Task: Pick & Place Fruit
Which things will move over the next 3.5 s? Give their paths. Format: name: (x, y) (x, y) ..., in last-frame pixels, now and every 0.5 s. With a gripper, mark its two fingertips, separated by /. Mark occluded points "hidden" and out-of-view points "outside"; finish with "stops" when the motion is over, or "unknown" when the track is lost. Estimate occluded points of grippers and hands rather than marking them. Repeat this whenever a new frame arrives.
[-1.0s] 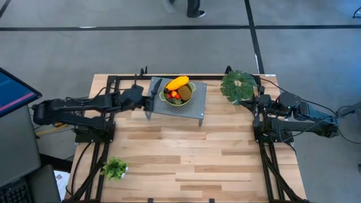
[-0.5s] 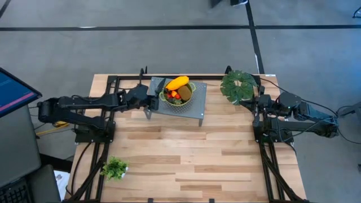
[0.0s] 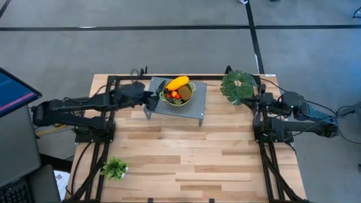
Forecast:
robot's left gripper: (154, 93)/(159, 97) (153, 92)/(154, 95) (143, 104)/(143, 104) (140, 108)/(140, 108) stops
robot's right gripper: (239, 101)/(239, 101) (222, 100)/(222, 100) (216, 103)/(216, 103) (226, 103)/(226, 103) (231, 103)/(231, 103) stops

